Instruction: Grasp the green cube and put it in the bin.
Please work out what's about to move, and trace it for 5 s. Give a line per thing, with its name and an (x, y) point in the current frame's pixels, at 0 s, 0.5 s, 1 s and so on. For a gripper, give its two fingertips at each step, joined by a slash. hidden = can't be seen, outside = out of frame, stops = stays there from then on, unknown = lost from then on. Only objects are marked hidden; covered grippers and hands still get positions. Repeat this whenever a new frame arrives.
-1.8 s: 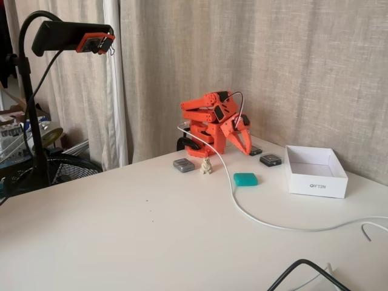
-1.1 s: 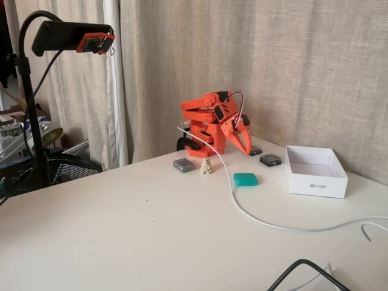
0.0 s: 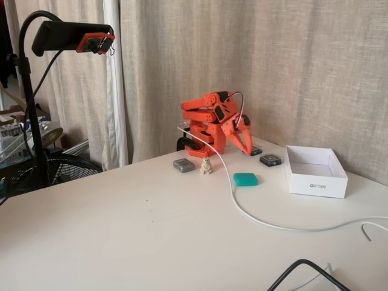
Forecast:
teal green plastic case: (246, 179) (246, 179) (246, 179) (246, 179) (246, 179) (246, 179) (246, 180) (266, 189) (275, 195) (283, 199) (283, 199)
gripper: (249, 155)/(249, 155) (280, 119)/(290, 112) (263, 148)/(275, 154) (238, 167)/(243, 180) (236, 173)/(245, 190) (238, 176)/(247, 192) (239, 178)/(244, 187) (262, 173)/(262, 173) (290, 148)/(290, 148) (278, 169)/(307, 162) (263, 191)/(292, 195)

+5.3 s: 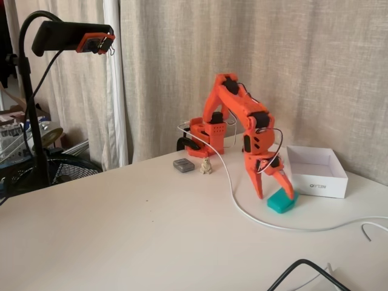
teal green plastic case: (283, 199) (279, 198) (267, 185) (266, 179) (284, 162) (308, 148) (313, 171) stops
gripper: (263, 197)/(291, 205) (266, 199)/(292, 206) (261, 198)/(271, 201) (262, 198)/(265, 199) (288, 184)/(292, 183) (308, 154)/(311, 152) (307, 159)/(337, 145) (307, 133)/(327, 114) (265, 126)/(279, 111) (250, 142)/(254, 138) (243, 150)/(243, 150)

